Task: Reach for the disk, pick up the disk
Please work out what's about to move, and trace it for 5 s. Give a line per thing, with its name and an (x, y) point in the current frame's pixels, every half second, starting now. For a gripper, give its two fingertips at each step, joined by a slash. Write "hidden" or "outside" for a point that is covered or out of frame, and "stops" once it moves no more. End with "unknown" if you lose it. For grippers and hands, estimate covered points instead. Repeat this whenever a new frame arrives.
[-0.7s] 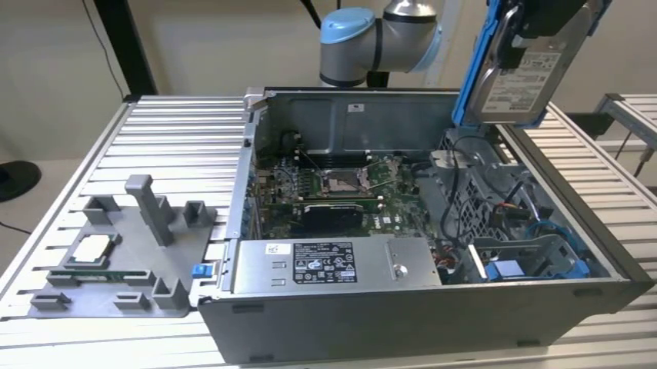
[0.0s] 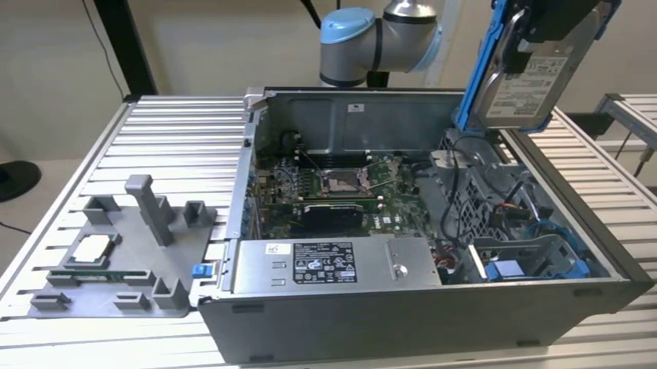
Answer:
hard disk in blue caddy: (529, 63) (533, 66) (536, 70) (540, 74) (544, 77) (549, 81) (554, 86) (559, 90) (563, 94) (567, 97) (571, 100)
gripper: (507, 66)/(507, 66) (511, 69)/(511, 69) (515, 72)/(515, 72) (519, 75)/(519, 75) (522, 78)/(522, 78) (527, 82)/(527, 82) (532, 87)/(532, 87) (537, 92)/(537, 92) (542, 95)/(542, 95) (545, 99)/(545, 99) (549, 102)/(549, 102)

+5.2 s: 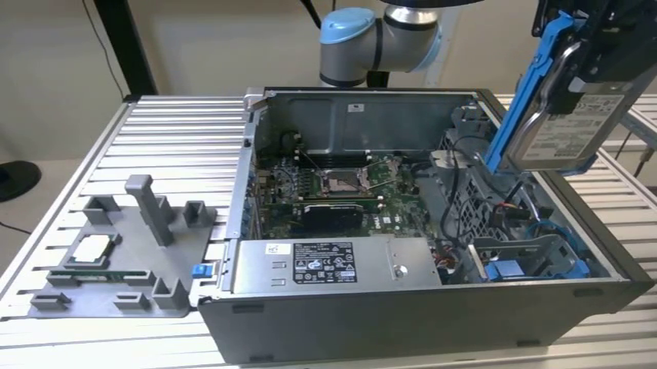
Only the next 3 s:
hard disk in blue caddy: (573, 101) (576, 105) (580, 109) (584, 112) (587, 115) (590, 118) (593, 120)
gripper: (550, 103)/(550, 103) (554, 107)/(554, 107) (558, 110)/(558, 110) (562, 114)/(562, 114) (565, 117)/(565, 117) (569, 121)/(569, 121) (570, 121)/(570, 121)

